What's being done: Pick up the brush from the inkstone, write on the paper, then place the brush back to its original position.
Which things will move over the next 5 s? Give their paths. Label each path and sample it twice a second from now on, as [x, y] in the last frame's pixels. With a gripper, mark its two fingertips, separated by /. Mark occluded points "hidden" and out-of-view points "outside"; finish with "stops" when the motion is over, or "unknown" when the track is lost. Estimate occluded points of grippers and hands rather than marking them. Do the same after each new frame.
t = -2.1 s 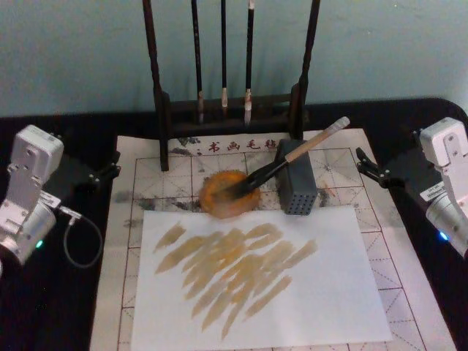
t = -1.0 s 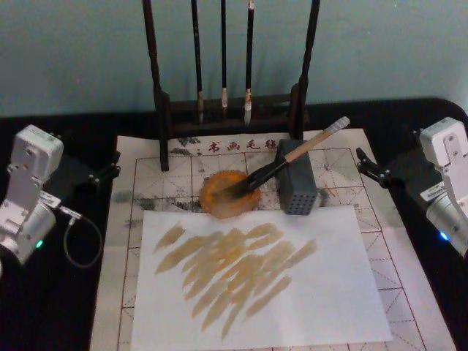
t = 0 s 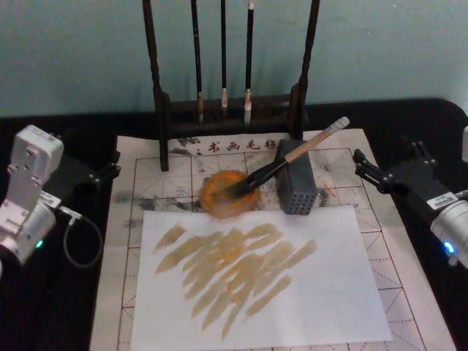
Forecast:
robot's right gripper: [357, 151]/[398, 136] [343, 138]/[375, 137] [341, 124]/[361, 136] [330, 122]/[344, 137] [322, 121]/[335, 137] [322, 119]/[335, 135] [323, 120]/[335, 136] [323, 121]/[333, 134] [327, 126]/[331, 131] [328, 127]/[331, 130] [331, 122]/[333, 125]

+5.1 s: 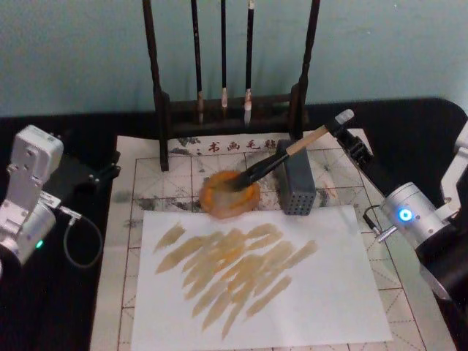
large calligraphy brush with wooden handle: [281, 155] [276, 149] [260, 156] [245, 164] [231, 179] [219, 203] [212, 215] [208, 218] [209, 217] [215, 210] [222, 198]
robot's right gripper: [333, 120]/[335, 123] [331, 111]/[332, 115] [311, 115]/[313, 117] [295, 116]/[297, 116] [272, 129]/[274, 128] [252, 150]/[254, 148] [240, 160]/[243, 157] [233, 164]/[236, 160] [236, 162]/[238, 158] [244, 155]/[247, 152] [255, 145]/[258, 142]

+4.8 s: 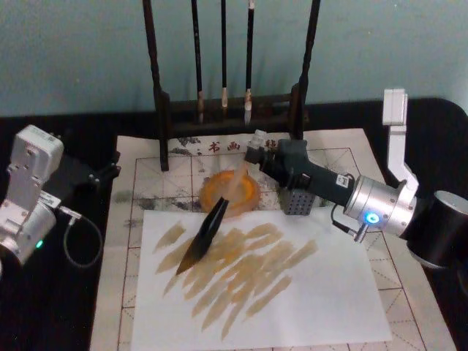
large calligraphy brush with wooden handle: [221, 203] [224, 191] [227, 179] [236, 166] [258, 147] [268, 149] [271, 151] [272, 154] [270, 157] [271, 160] [275, 164]
robot's right gripper: [251, 149]/[254, 146] [259, 139]/[262, 137] [265, 126]/[267, 125] [275, 117]/[278, 117] [302, 103]/[307, 104] [310, 108]/[314, 110] [316, 110]/[320, 112] [317, 112]/[321, 114] [314, 118]/[318, 120] [318, 123]/[322, 126] [324, 132]/[328, 135]

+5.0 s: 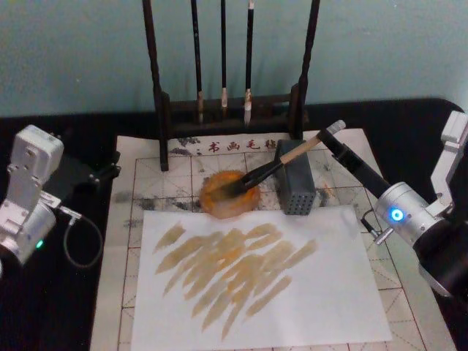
robot's right gripper: [324, 132]/[328, 135] [324, 133]/[328, 135] [324, 133]/[327, 136] [318, 128]/[330, 138] [315, 126]/[334, 141] [322, 123]/[340, 138] [319, 150]/[345, 151] [327, 155]/[361, 150] stops

